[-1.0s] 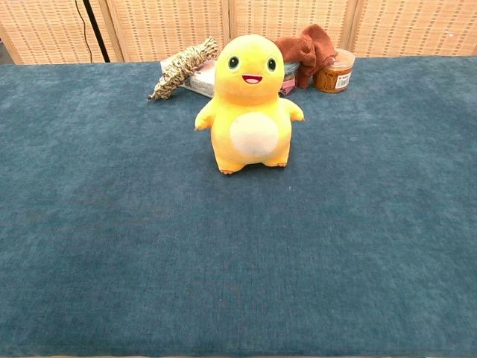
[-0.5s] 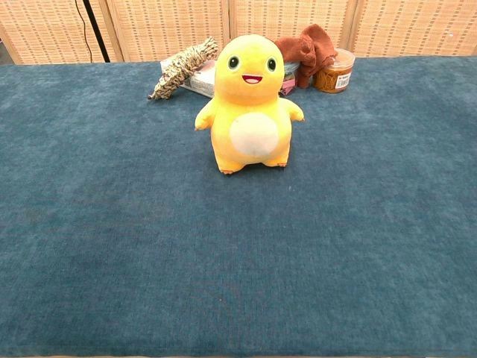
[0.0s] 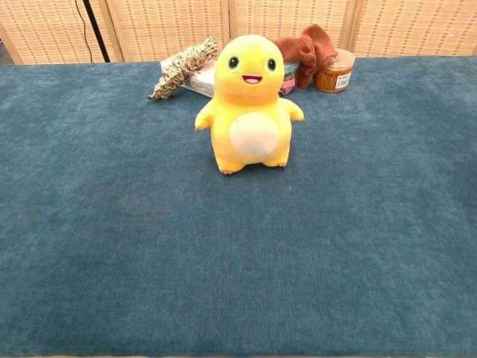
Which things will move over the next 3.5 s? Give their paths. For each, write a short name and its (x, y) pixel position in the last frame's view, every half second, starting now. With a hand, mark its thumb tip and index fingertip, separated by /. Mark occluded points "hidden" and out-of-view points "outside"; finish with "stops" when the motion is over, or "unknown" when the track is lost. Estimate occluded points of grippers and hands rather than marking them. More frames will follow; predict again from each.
right robot hand: outside (374, 22)/(402, 0) (257, 12)/(280, 0) (196, 39)/(216, 0) (164, 64)/(183, 9) (171, 87)/(185, 30) (189, 118)/(196, 60) (187, 107)/(193, 45)

